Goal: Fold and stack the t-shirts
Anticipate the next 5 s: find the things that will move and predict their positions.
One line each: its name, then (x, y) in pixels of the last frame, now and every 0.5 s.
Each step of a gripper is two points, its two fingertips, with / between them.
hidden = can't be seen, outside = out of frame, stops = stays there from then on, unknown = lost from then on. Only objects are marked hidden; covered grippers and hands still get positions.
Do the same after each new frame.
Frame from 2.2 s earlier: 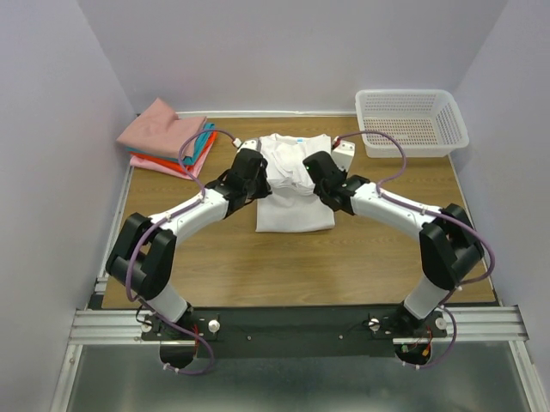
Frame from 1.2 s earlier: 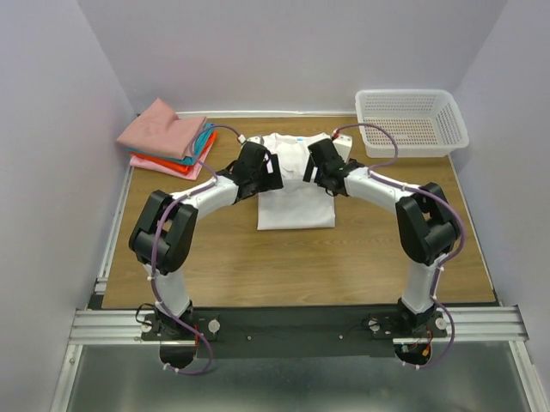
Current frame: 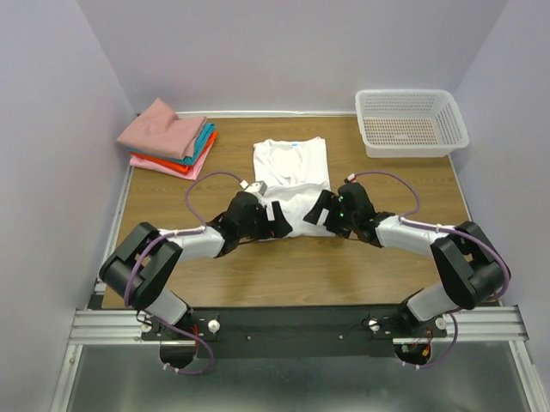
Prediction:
white t-shirt: (294, 188) (300, 216) (300, 216) (300, 216) (300, 215) (301, 211) (301, 210) (301, 210) (299, 214) (298, 214) (296, 207)
robot's left gripper: (271, 230)/(292, 229) (255, 244)/(278, 242) (253, 269)/(269, 267) (269, 272)/(271, 272) (268, 270)/(270, 269) (269, 265)/(269, 265) (269, 244)/(269, 244) (263, 259)/(267, 259) (269, 263)/(269, 263) (269, 250)/(269, 250) (258, 209)/(258, 209)
robot's right gripper: (305, 220)/(326, 229) (317, 248)/(336, 256) (328, 258)/(348, 266) (335, 265)/(344, 269) (335, 265)/(344, 268) (338, 259)/(346, 262) (339, 246)/(339, 246) (337, 249)/(337, 249) (336, 250)/(336, 250) (339, 245)/(339, 245) (346, 209)/(346, 209)

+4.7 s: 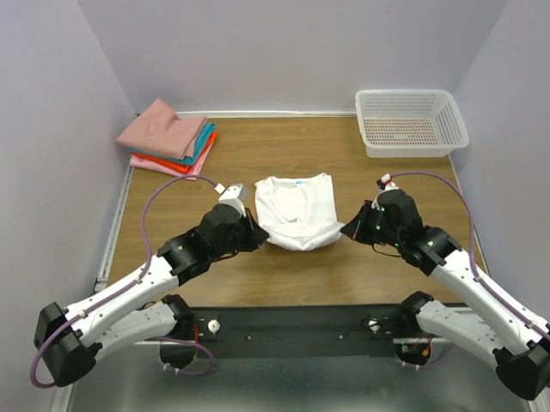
white t-shirt: (297, 212) (296, 203) (297, 190) (296, 183) (294, 183) stops
robot's left gripper: (268, 233)/(268, 233) (258, 195)/(258, 195) (258, 164)/(258, 164) (260, 157)/(260, 157) (256, 159)/(257, 159) (247, 157)/(271, 153) (267, 185)/(289, 184) (261, 197)/(283, 196) (245, 176)/(270, 173) (245, 183)/(269, 180) (252, 184)/(269, 183)
robot's right gripper: (343, 229)/(343, 229) (344, 195)/(344, 195) (345, 163)/(345, 163) (338, 159)/(338, 159) (330, 159)/(331, 159) (319, 153)/(341, 160) (304, 159)/(325, 166) (305, 158)/(325, 164) (345, 184)/(369, 192) (358, 194)/(382, 203) (357, 198)/(381, 206)

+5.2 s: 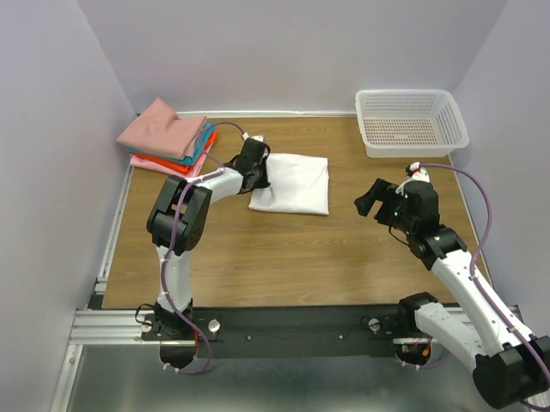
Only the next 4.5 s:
white t-shirt: (290, 184) (265, 173) (222, 161) (193, 137) (180, 121) (176, 122) (168, 128) (163, 125) stops
robot's left gripper: (262, 183)/(265, 182) (239, 159)/(239, 159) (209, 136)/(209, 136) (185, 104)/(185, 104) (173, 91)/(173, 91) (166, 87)/(166, 87) (147, 98)/(147, 98) (120, 91)/(145, 103) (130, 66)/(162, 64) (231, 185)/(259, 181)
robot's right gripper: (357, 201)/(382, 208) (356, 205)/(382, 213) (356, 209)/(381, 217) (359, 211)/(385, 219) (361, 212)/(387, 220) (362, 212)/(389, 220) (363, 213)/(390, 221) (363, 208)/(390, 218) (367, 201)/(394, 212) (375, 203)/(400, 215)

